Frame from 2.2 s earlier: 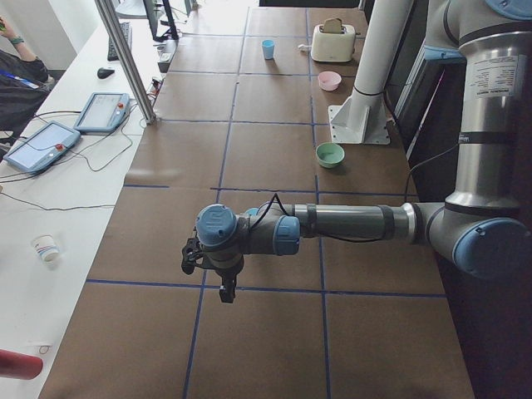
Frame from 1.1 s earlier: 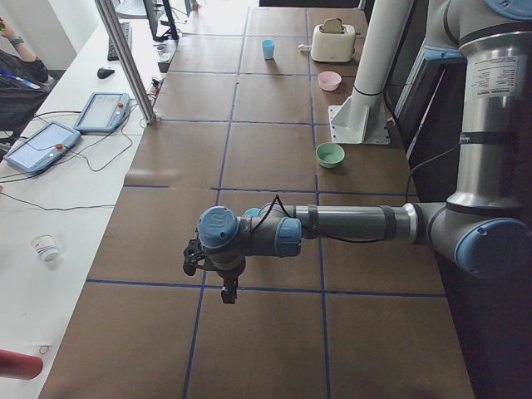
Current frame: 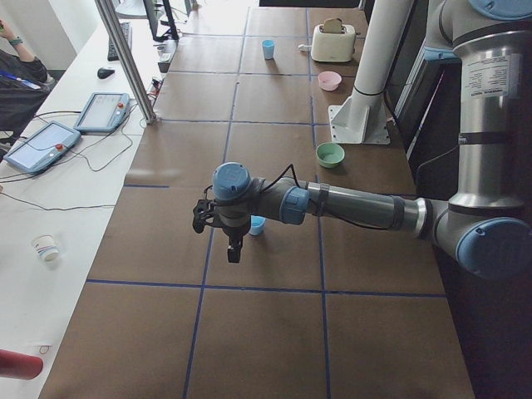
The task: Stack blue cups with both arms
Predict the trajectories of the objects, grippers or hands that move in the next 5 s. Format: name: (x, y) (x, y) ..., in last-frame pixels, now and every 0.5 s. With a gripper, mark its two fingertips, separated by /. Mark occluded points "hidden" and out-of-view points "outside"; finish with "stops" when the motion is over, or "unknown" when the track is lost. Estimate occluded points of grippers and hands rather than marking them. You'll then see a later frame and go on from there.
light blue cup: (256, 221) (256, 221) (256, 221) (256, 219) (256, 216) (255, 210) (258, 168) (261, 125) (262, 112) stops
robot's left gripper: (237, 260)/(242, 232) (248, 237)/(250, 213) (254, 241)/(254, 218) (257, 242)/(257, 219) (257, 236)/(257, 225) (258, 220)/(258, 219) (251, 168)/(251, 167) (263, 125)/(263, 125) (265, 112)/(265, 111) (265, 115)/(265, 114) (265, 118)/(265, 116)

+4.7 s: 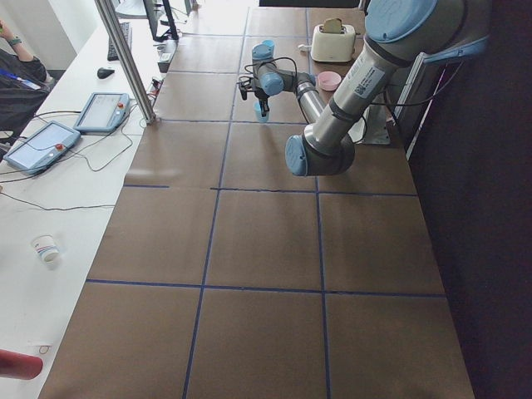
robot's left gripper: (265, 116)/(265, 115) (266, 120)/(264, 115) (267, 119)/(264, 105) (267, 113)/(264, 98) (269, 124)/(269, 108) (271, 130)/(272, 113) (272, 132)/(272, 115) (272, 132)/(272, 115) (272, 132)/(273, 115) (272, 132)/(273, 115) (272, 138)/(273, 121)
robot's right gripper: outside outside outside outside (260, 13)/(262, 9) (265, 29)/(266, 24) (267, 39)/(268, 33) (268, 44)/(269, 38) (268, 45)/(269, 39) (269, 43)/(269, 43) (263, 38)/(263, 38)

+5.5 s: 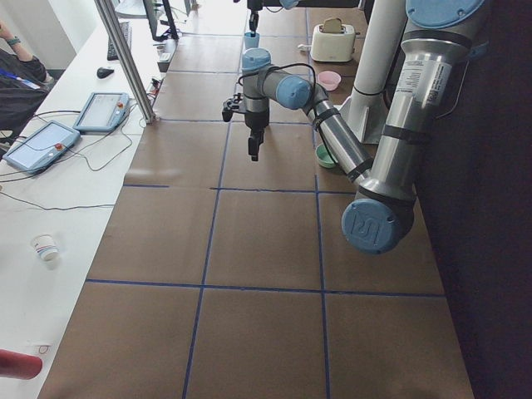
light blue cup: (251, 42) (257, 63) (263, 85) (264, 93) (263, 106) (263, 112) stops
robot's left gripper: (256, 161)/(261, 144) (229, 201)/(238, 182) (214, 230)/(225, 209) (212, 237)/(224, 215) (212, 238)/(223, 216) (212, 239)/(223, 217) (211, 254)/(221, 229) (216, 286)/(225, 257) (237, 305)/(242, 274) stops
robot's right gripper: (252, 38)/(252, 38) (258, 60)/(258, 60) (264, 81)/(264, 80) (263, 89)/(263, 89) (262, 89)/(263, 88) (261, 89)/(264, 81) (254, 67)/(256, 59) (247, 38)/(247, 30) (252, 16)/(251, 10) (257, 6)/(256, 1) (263, 4)/outside

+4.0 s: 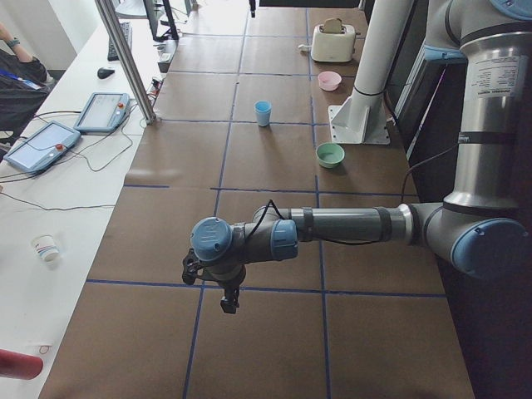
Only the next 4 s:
robot's right gripper: (252, 16)/(251, 10) (257, 6)/(256, 1) (263, 4)/outside (267, 4)/outside stops

